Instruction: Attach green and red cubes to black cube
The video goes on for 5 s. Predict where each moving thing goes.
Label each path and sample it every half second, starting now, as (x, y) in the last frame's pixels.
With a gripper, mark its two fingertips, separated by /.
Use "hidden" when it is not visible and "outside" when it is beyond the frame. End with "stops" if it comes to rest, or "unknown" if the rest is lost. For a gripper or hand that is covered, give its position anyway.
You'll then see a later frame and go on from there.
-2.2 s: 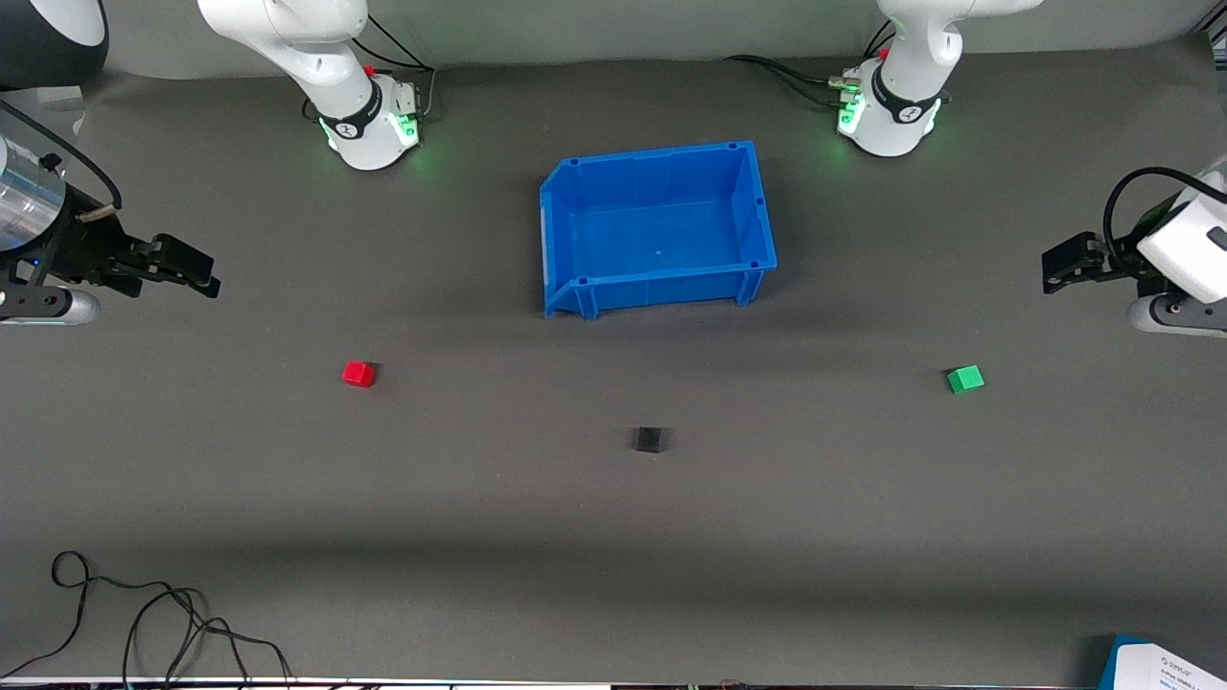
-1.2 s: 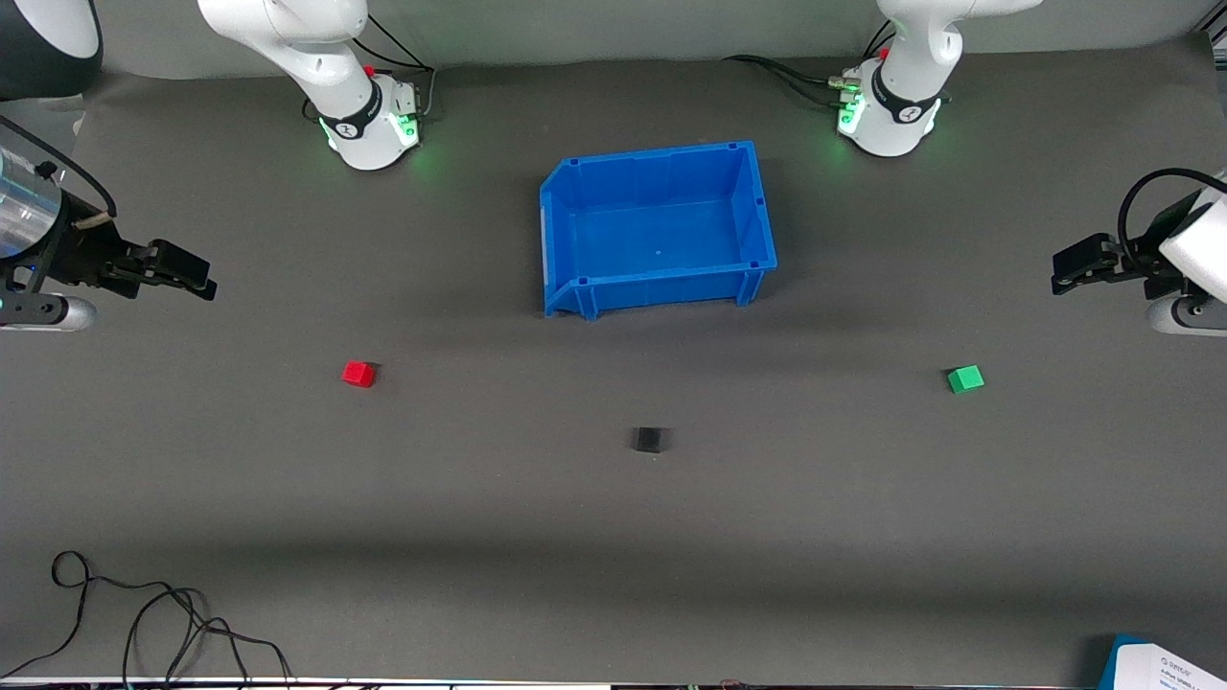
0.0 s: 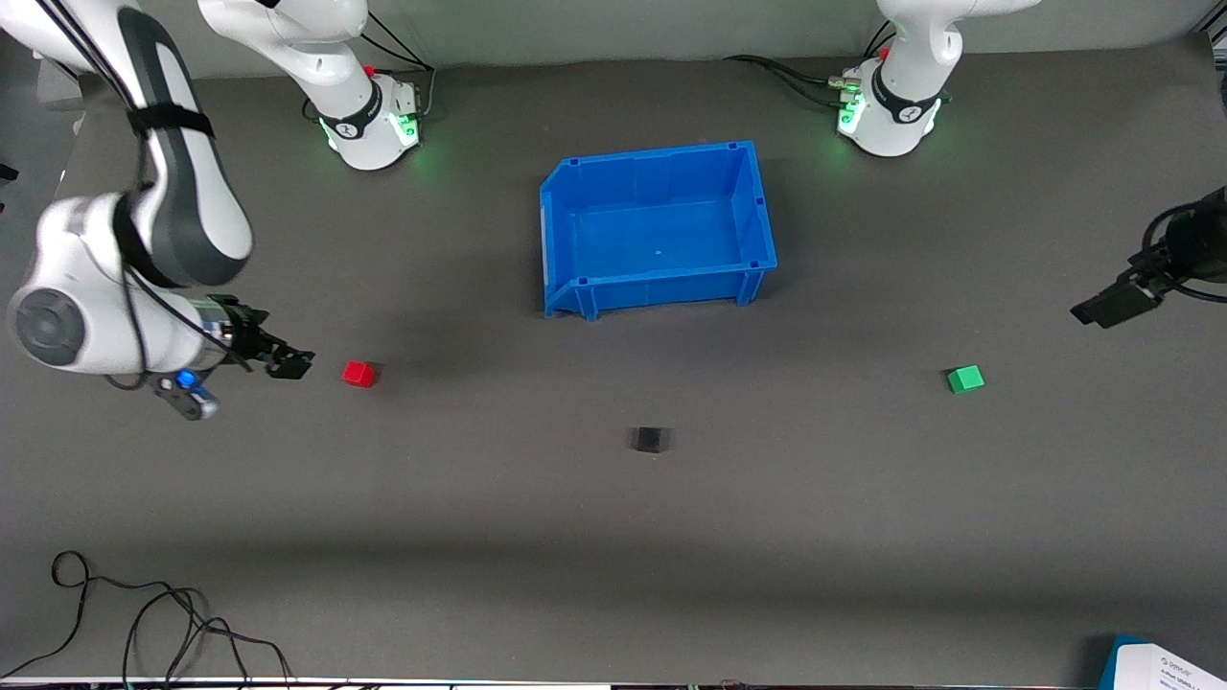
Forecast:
red cube: (359, 374) (359, 374) (359, 374) (359, 374) (357, 373) (369, 381) (393, 397) (492, 429) (566, 439) (607, 450) (613, 442)
robot's left gripper: (1076, 316)/(1130, 269) (1108, 340)/(1124, 274) (1124, 388)/(1109, 321) (1090, 399)/(1064, 343) (1053, 392)/(1027, 341) (1015, 390)/(990, 343) (996, 394)/(973, 348) (975, 396)/(957, 354) (975, 392)/(960, 358) (971, 386)/(964, 367) (983, 393)/(974, 374)
robot's right gripper: (266, 320)/(308, 357) (300, 352)/(344, 372) (321, 378)/(361, 395) (332, 375)/(371, 391) (345, 381)/(363, 388) (354, 375)/(370, 385) (385, 397)/(397, 413) (481, 424)/(488, 445) (560, 433)/(564, 455) (599, 441)/(599, 463) (614, 437)/(614, 459)

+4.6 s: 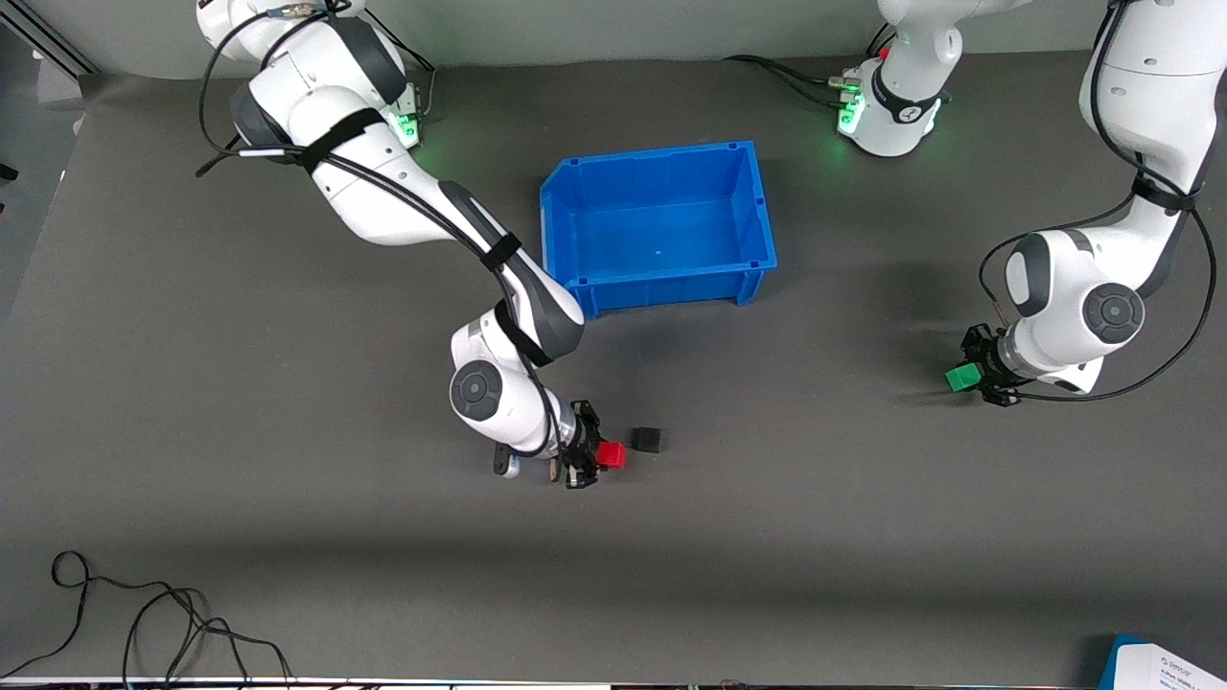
red cube: (610, 454) (614, 439) (615, 435) (619, 439) (622, 442) (626, 441) (630, 438) (639, 435) stops
green cube: (962, 378) (971, 388) (932, 406) (886, 420) (865, 429) (832, 437) (784, 443) (746, 441) (721, 438) (703, 431) (694, 431)
robot's left gripper: (972, 386)/(964, 368) (985, 396)/(977, 377) (948, 420)/(939, 399) (892, 435)/(885, 414) (877, 444)/(870, 422) (847, 457)/(842, 436) (791, 461)/(788, 439) (752, 459)/(750, 438) (729, 449)/(728, 429) (714, 444)/(714, 424) (700, 444)/(700, 425)
robot's right gripper: (602, 446)/(602, 468) (610, 434)/(611, 455) (605, 424)/(607, 445) (609, 431)/(610, 453) (615, 437)/(616, 458) (616, 437)/(616, 458) (619, 434)/(620, 455) (637, 428)/(639, 449) stops

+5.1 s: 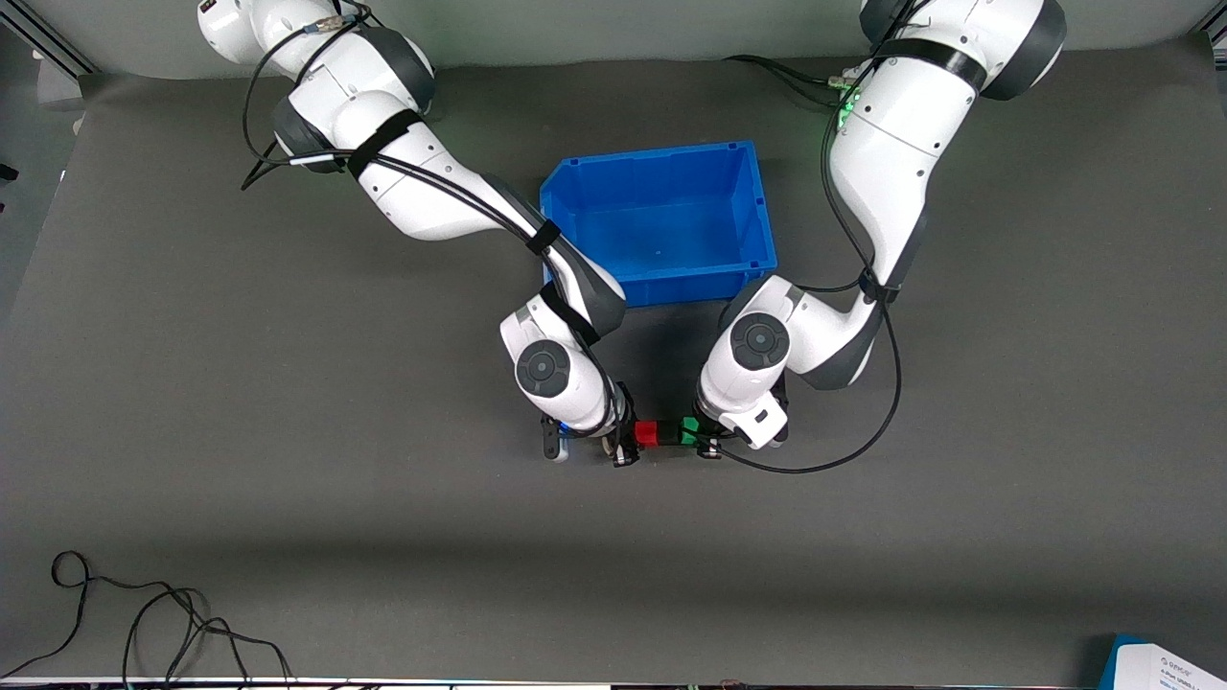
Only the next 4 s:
robot's left gripper: (699, 444)/(699, 425) (697, 454)/(697, 419) (722, 480)/(720, 429) (817, 497)/(815, 439) (946, 474)/(951, 409) (1079, 412)/(1103, 346) (1196, 316)/outside (1191, 307)/outside (1105, 318)/(1183, 288)
robot's right gripper: (636, 427)/(638, 448) (636, 427)/(638, 449) (632, 420)/(639, 469) (569, 398)/(584, 453) (443, 355)/(479, 406) (301, 307)/(352, 341) (174, 298)/(235, 312) (154, 282)/(218, 294) (162, 286)/(228, 297)

